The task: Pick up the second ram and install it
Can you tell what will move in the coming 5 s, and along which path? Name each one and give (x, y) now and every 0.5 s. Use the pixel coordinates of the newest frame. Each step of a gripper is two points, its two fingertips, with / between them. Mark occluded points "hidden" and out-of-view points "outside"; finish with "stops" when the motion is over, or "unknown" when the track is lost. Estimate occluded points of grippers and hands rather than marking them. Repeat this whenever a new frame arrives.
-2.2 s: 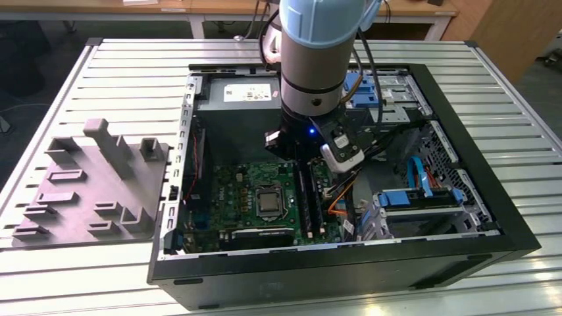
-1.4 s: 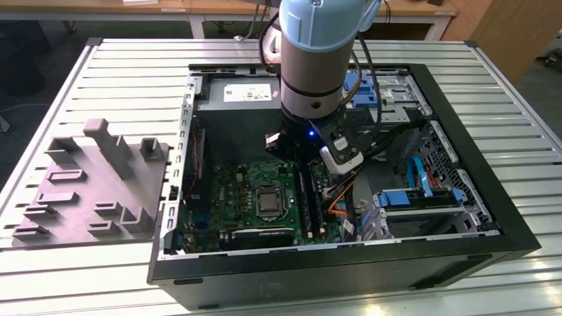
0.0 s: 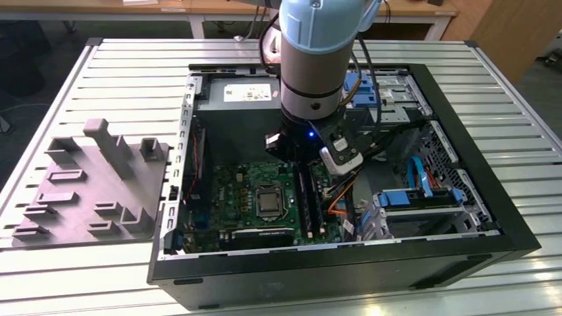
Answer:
gripper: (304, 173)/(304, 173) (304, 170)/(304, 170) (305, 166)/(305, 166) (305, 166)/(305, 166) (306, 169)/(306, 169) (307, 176)/(307, 176) (308, 180)/(307, 180) (308, 184)/(308, 184) (309, 189)/(309, 189) stops

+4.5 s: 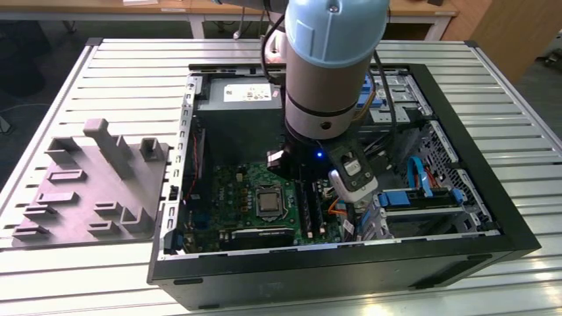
gripper: (309, 190)/(309, 190) (309, 191)/(309, 191) (310, 194)/(309, 194) (310, 197)/(310, 197) (310, 199)/(310, 199) (310, 202)/(310, 202) stops

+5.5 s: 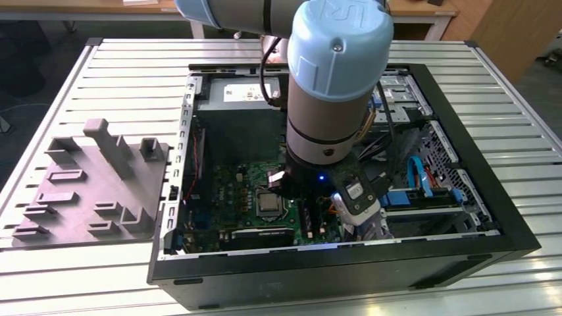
gripper: (310, 207)/(310, 207) (310, 207)/(310, 207) (310, 208)/(309, 208) (310, 208)/(309, 208) (309, 208)/(309, 208) (309, 208)/(309, 208) (310, 205)/(310, 205) (311, 201)/(311, 201) (311, 201)/(311, 201) (310, 197)/(310, 197) (310, 192)/(309, 192)

